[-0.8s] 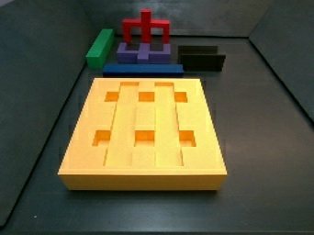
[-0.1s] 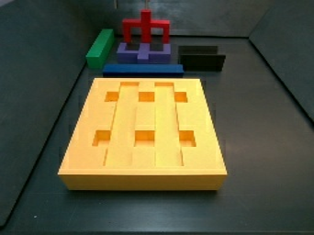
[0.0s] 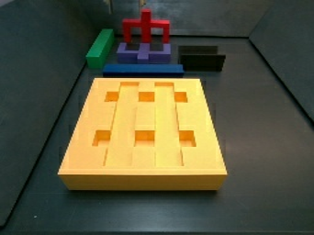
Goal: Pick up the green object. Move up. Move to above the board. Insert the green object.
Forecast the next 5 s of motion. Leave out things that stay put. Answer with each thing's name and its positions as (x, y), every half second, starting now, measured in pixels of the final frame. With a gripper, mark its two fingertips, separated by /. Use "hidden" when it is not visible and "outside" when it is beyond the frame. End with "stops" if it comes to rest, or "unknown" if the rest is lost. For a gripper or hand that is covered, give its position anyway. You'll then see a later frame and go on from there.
robot gripper: (110, 14)/(141, 14) (98, 26)/(126, 26) (97, 33)/(124, 33) (91, 37)/(118, 38) (90, 40)/(117, 41) (90, 43)/(116, 44) (94, 43)/(112, 44) (97, 41)/(111, 42) (98, 40)/(112, 41) (98, 38)/(112, 39) outside

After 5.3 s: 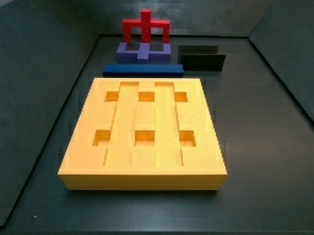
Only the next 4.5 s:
green rectangular block: hidden hidden hidden hidden hidden (123, 12) (111, 53) (123, 84) (125, 104) (121, 113)
robot gripper: outside outside outside outside outside outside (100, 38)/(131, 40) (111, 71)/(140, 73) (114, 93)/(140, 93) (110, 101)/(136, 102)

